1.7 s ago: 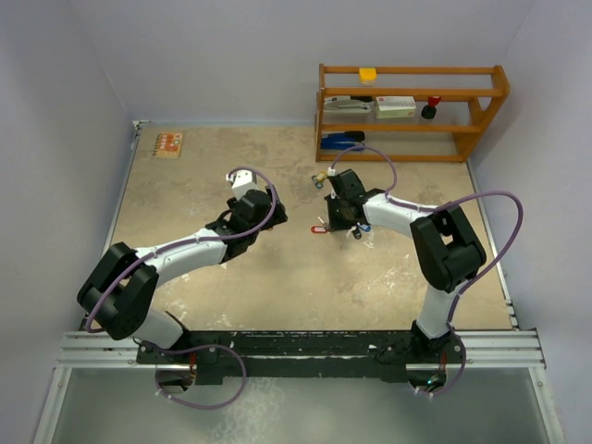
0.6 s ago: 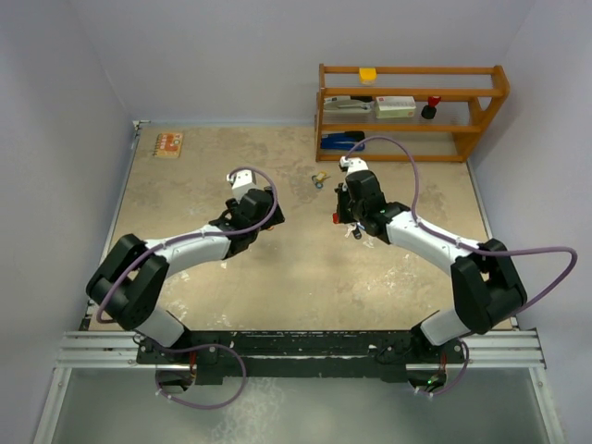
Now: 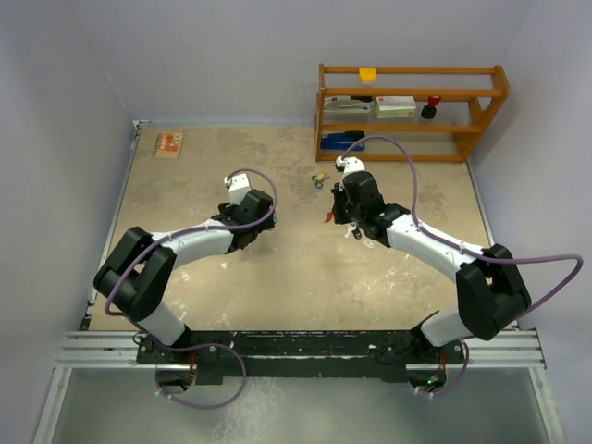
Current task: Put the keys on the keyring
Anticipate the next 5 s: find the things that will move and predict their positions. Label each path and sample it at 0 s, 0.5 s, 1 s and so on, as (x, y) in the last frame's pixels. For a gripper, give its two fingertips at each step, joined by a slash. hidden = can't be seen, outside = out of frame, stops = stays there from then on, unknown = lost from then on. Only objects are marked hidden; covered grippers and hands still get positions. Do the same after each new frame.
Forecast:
key with red tag: (330, 216) (331, 216) (331, 216) (331, 216) (332, 216) (331, 216) (327, 219) (316, 223) stops
robot's left gripper: (240, 224)/(264, 217) (231, 232)/(255, 221) (235, 238)/(255, 227) (236, 235)/(252, 227) (239, 231)/(248, 226) (244, 229)/(245, 229) (267, 211)/(269, 211) (292, 209)/(294, 209) (310, 215)/(312, 214) (311, 216)/(313, 216) (312, 219)/(313, 219)
robot's right gripper: (334, 209)/(334, 209) (333, 209)/(333, 209) (334, 208)/(334, 208) (334, 208)/(334, 208) (335, 208)/(335, 208) (335, 208)/(335, 208) (328, 214)/(328, 214) (317, 220)/(317, 220) stops

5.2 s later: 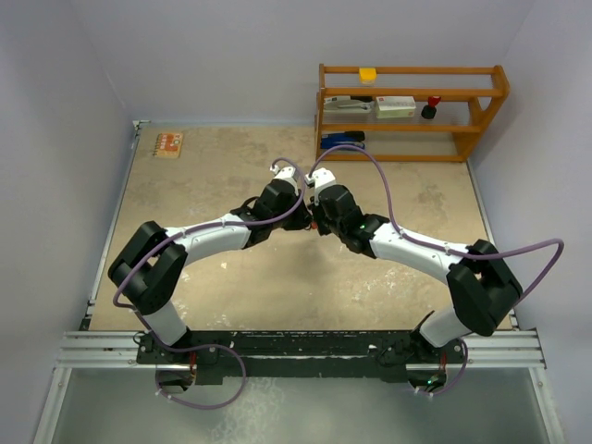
black carabiner clip: (308, 223) (309, 223) (311, 224) (313, 225) hidden (322, 220) hidden hidden hidden hidden hidden
robot's left gripper: (312, 220)/(313, 220) (312, 219)/(313, 219) (314, 221)/(315, 221) (316, 222)/(317, 222) (310, 223)/(325, 224) (275, 214)/(298, 210) (259, 213)/(284, 207) (256, 214)/(281, 207) (256, 214)/(281, 207) (256, 215)/(280, 208) (250, 220)/(274, 213)
robot's right gripper: (317, 216)/(317, 216) (319, 215)/(319, 215) (322, 215)/(322, 215) (325, 215)/(325, 215) (327, 213)/(327, 213) (330, 211)/(330, 211) (337, 185)/(337, 185) (356, 181)/(356, 181) (354, 177)/(372, 175) (352, 209)/(364, 207) (347, 218)/(358, 216)

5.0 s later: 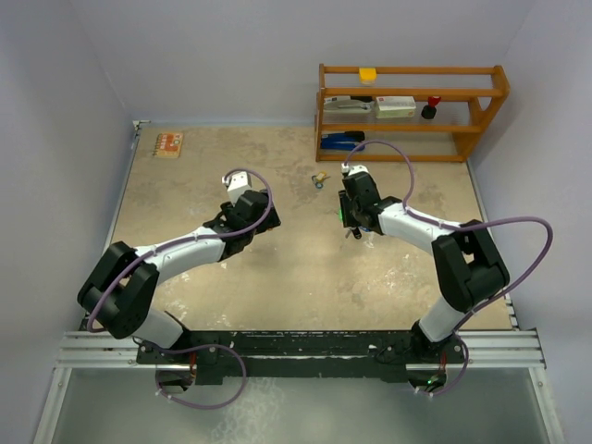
robot's left gripper: (249, 221)/(274, 213) (249, 222)/(274, 214) (248, 221)/(273, 213) (248, 221)/(273, 213) (248, 221)/(273, 213) (232, 221)/(258, 213) (220, 223)/(245, 212) (229, 222)/(252, 211) (232, 221)/(255, 209) (231, 229)/(254, 217) (233, 231)/(255, 219)
robot's right gripper: (347, 219)/(357, 217) (348, 224)/(356, 223) (350, 224)/(354, 223) (352, 224)/(355, 224) (357, 222)/(357, 222) (353, 204)/(353, 204) stops

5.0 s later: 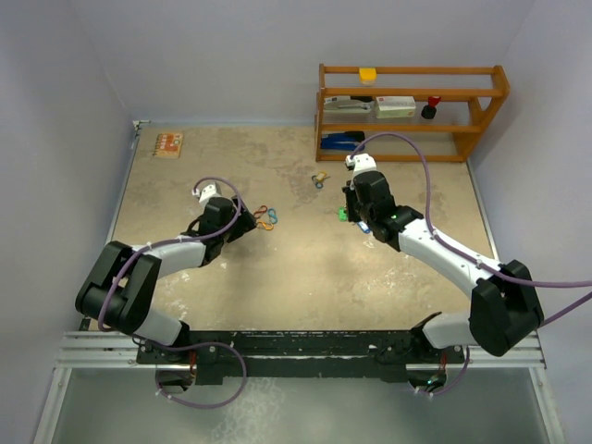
key with black tag: hidden hidden hidden hidden hidden hidden hidden hidden hidden (334, 216) (323, 229)
robot's left gripper: (233, 231)/(255, 219) (228, 234)/(251, 224) (234, 231)/(257, 223) (236, 231)/(259, 223) (228, 234)/(249, 228) (230, 232)/(247, 229) (233, 229)/(248, 226) (237, 227)/(245, 226) (240, 227)/(242, 227) (266, 219)/(267, 219) (293, 217)/(295, 217)
robot's right gripper: (350, 204)/(350, 204) (350, 204)/(350, 204) (350, 204)/(350, 204) (350, 205)/(350, 205) (350, 205)/(350, 205) (350, 205)/(350, 205) (350, 205)/(350, 205) (350, 205)/(350, 205) (350, 205)/(350, 205) (336, 212)/(336, 212) (320, 223)/(320, 223)

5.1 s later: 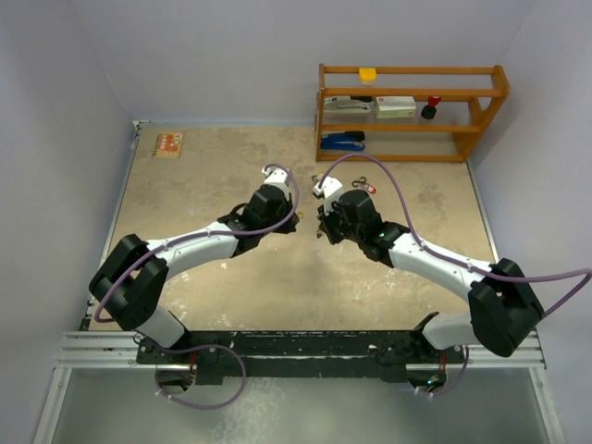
orange carabiner clip: (299, 216) (306, 219) (312, 222) (313, 222) (313, 223) (314, 222) (315, 223) (320, 223) (325, 222) hidden hidden
robot's left gripper: (296, 219)/(298, 219) (304, 220)/(305, 220) (309, 225)/(310, 225) (311, 224)/(312, 225) (311, 224)/(312, 224) (311, 223)/(313, 224) (312, 226)/(313, 227) (304, 225)/(320, 229) (270, 211)/(295, 209) (257, 215)/(282, 211) (253, 216)/(278, 211)
robot's right gripper: (320, 225)/(320, 225) (316, 225)/(316, 225) (315, 226)/(315, 226) (316, 226)/(316, 226) (317, 225)/(317, 225) (318, 224)/(318, 224) (321, 222)/(321, 222) (326, 218)/(326, 218) (328, 202)/(328, 202) (333, 192)/(333, 192) (321, 195)/(332, 190)

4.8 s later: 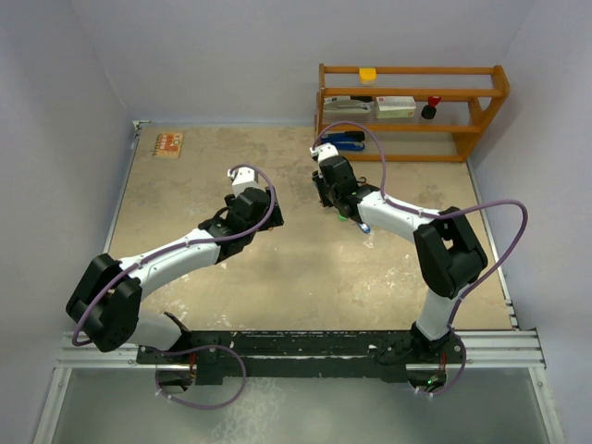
robot's left gripper: (253, 215)/(278, 210) (253, 216)/(277, 211) (254, 217)/(279, 212) (254, 218)/(279, 213) (254, 218)/(279, 213) (254, 218)/(279, 213) (254, 218)/(279, 213) (252, 218)/(276, 212) (245, 225)/(269, 220) (251, 220)/(274, 214) (264, 215)/(286, 211)
robot's right gripper: (324, 194)/(331, 191) (327, 196)/(342, 192) (356, 218)/(370, 216) (362, 216)/(369, 215) (363, 217)/(369, 217) (363, 218)/(367, 217) (369, 214)/(369, 214) (375, 197)/(375, 197) (369, 200)/(369, 200) stops

